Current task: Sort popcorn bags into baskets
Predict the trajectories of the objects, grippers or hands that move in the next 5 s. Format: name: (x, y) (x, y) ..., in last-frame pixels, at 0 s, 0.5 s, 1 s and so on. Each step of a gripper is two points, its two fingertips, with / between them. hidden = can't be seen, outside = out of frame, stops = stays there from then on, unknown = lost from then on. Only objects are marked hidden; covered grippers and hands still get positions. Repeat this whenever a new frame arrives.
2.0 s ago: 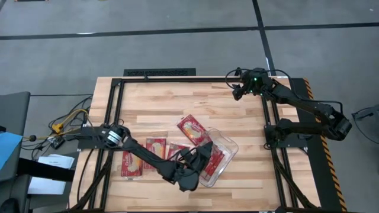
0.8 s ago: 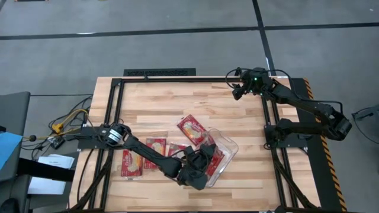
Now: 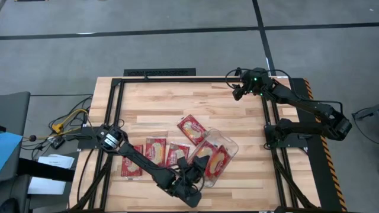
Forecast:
red popcorn bag: (202, 154) (200, 155) (200, 156) (200, 157) (199, 158) (199, 159) (199, 160) (197, 158) (196, 157) stops
red popcorn bag: (216, 162) (214, 164) (213, 165) (212, 165) (212, 165) (211, 164) (210, 164) (206, 161) (202, 161) (203, 161) (209, 161)
robot's left gripper: (210, 157)/(211, 156) (209, 160)/(209, 160) (203, 153)/(207, 154) (199, 153)/(205, 155) (186, 149)/(192, 153) (185, 149)/(191, 153) (185, 151)/(191, 155) (184, 150)/(189, 154) (183, 150)/(189, 154) (183, 149)/(189, 154) (180, 146)/(186, 150)
robot's right gripper: (231, 84)/(238, 79) (223, 107)/(224, 98) (232, 145)/(226, 136) (224, 163)/(217, 155) (219, 160)/(212, 153) (219, 156)/(219, 156) (219, 157)/(218, 156) (213, 155)/(212, 154) (207, 151)/(204, 149) (205, 151)/(198, 144) (201, 147)/(196, 141)

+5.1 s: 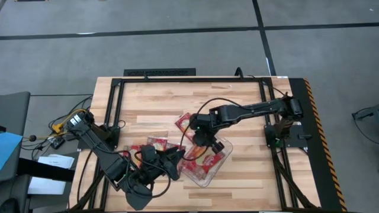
red popcorn bag: (210, 161) (211, 163) (211, 163) (211, 163) (208, 162) (204, 162) (202, 161) stops
robot's right gripper: (201, 148)/(197, 143) (217, 154)/(217, 154) (223, 156)/(219, 153) (218, 153)/(210, 146) (218, 149)/(217, 149) (211, 150)/(211, 150) (204, 151)/(201, 148) (200, 144)/(195, 138) (219, 149)/(218, 147) (220, 160)/(220, 159) (220, 164)/(220, 163)

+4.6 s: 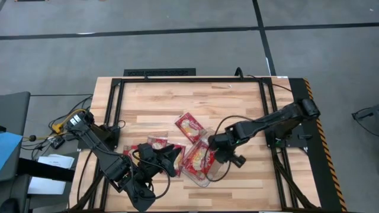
robot's left gripper: (176, 145)/(182, 148) (176, 145)/(182, 148) (176, 144)/(182, 148) (178, 144)/(184, 147) (180, 148)/(187, 151) (178, 148)/(184, 150) (178, 147)/(185, 149) (178, 148)/(185, 149) (179, 145)/(186, 147) (180, 142)/(187, 144) (180, 153)/(187, 156)
robot's right gripper: (221, 161)/(220, 161) (219, 163)/(219, 163) (213, 158)/(213, 157) (213, 169)/(212, 168) (211, 170)/(210, 169) (208, 160)/(208, 160) (220, 153)/(220, 152) (220, 163)/(220, 163) (220, 162)/(220, 162) (219, 161)/(219, 161) (217, 167)/(217, 166)

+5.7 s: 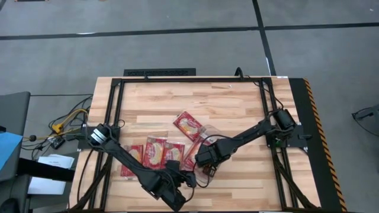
robot's left gripper: (189, 170)/(196, 171) (193, 166)/(201, 168) (195, 164)/(202, 166) (196, 166)/(203, 169) (196, 169)/(203, 172) (183, 142)/(190, 148) (176, 118)/(185, 123) (183, 104)/(188, 110) (172, 106)/(178, 110) (172, 111)/(178, 115) (176, 118)/(182, 120)
robot's right gripper: (211, 162)/(211, 161) (213, 161)/(213, 160) (217, 164)/(217, 163) (210, 162)/(210, 162) (219, 160)/(219, 159) (233, 141)/(234, 135) (243, 116)/(247, 107) (250, 108)/(256, 99) (249, 110)/(256, 103) (248, 106)/(255, 100) (248, 106)/(255, 100)

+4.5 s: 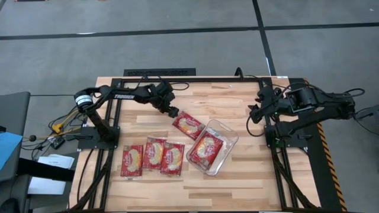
red popcorn bag: (189, 125) (189, 125) (192, 126) (192, 122) (188, 108) (188, 115) (190, 132) (193, 144) (196, 152) (198, 158) (198, 159)
robot's left gripper: (172, 111)/(178, 115) (176, 118)/(182, 120) (183, 123)/(185, 123) (187, 114)/(187, 114) (188, 102)/(188, 102) (188, 107)/(188, 107) (190, 125)/(190, 125) (193, 139)/(193, 139) (200, 147)/(200, 147) (200, 153)/(200, 153) (199, 156)/(199, 156)

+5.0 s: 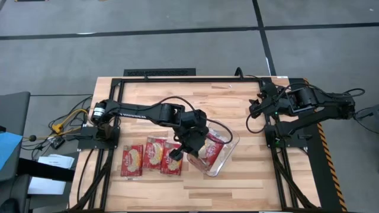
red popcorn bag: (198, 159) (198, 155) (201, 153) (203, 150) (207, 150) stops
robot's left gripper: (199, 156)/(199, 156) (200, 148)/(200, 148) (205, 142)/(205, 142) (207, 135)/(207, 135) (213, 129)/(210, 133) (186, 129)/(185, 133) (157, 134)/(159, 140) (129, 144)/(137, 149) (129, 153)/(139, 155) (123, 159)/(134, 161) (123, 164)/(133, 164)
robot's right gripper: (249, 100)/(257, 95) (249, 100)/(257, 95) (249, 101)/(257, 95) (249, 101)/(257, 95) (248, 102)/(256, 96) (248, 107)/(255, 100) stops

